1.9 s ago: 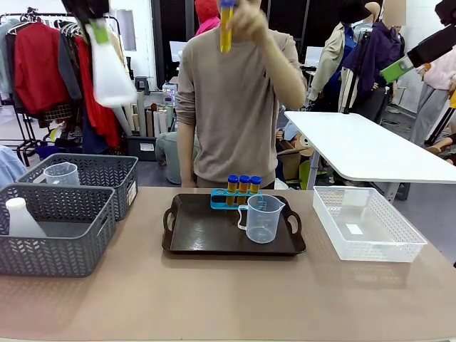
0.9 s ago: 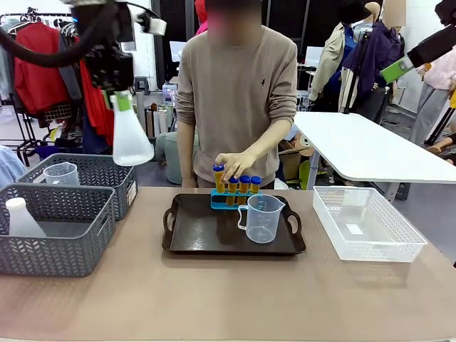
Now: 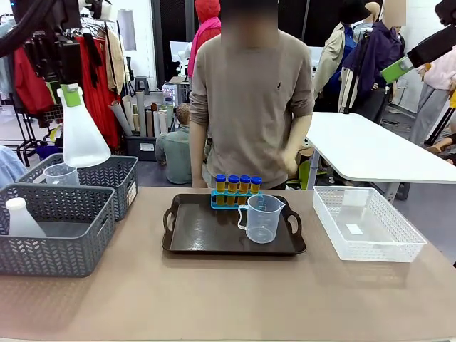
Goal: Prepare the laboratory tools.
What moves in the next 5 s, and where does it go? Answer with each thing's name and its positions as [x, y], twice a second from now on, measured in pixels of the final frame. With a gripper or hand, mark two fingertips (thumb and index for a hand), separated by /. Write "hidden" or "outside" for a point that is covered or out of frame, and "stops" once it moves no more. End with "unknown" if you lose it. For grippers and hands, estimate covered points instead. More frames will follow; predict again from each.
translucent white conical flask: [83, 131] [105, 134] [155, 156] [195, 173] [195, 178] [207, 198] [213, 209] [212, 212] [212, 215] stops
hand on the right: [286, 170]/[291, 177] [292, 187]/[299, 192] outside outside outside outside outside outside outside outside outside
robot's left gripper: [77, 111]/[67, 108] [96, 114]/[87, 110] [170, 149]/[164, 143] [191, 158]/[188, 151] [190, 160]/[187, 153] [204, 187]/[202, 181] [210, 196]/[208, 190] [210, 199]/[209, 193] [211, 199]/[209, 191] [212, 196]/[208, 182] [211, 188]/[207, 175]

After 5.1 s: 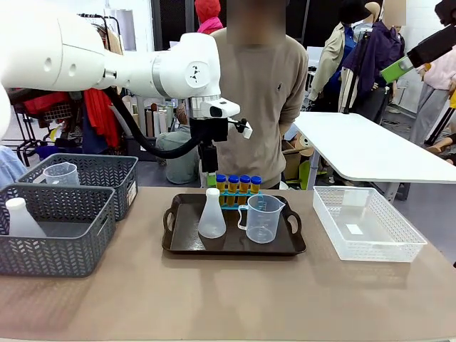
robot's left gripper: [211, 187]/[207, 174] [212, 189]/[208, 176] [212, 188]/[207, 175] [200, 160]/[194, 148] [190, 114]/[178, 106] [174, 78]/[161, 72] [168, 67]/[159, 64] [169, 63]/[160, 58] stops

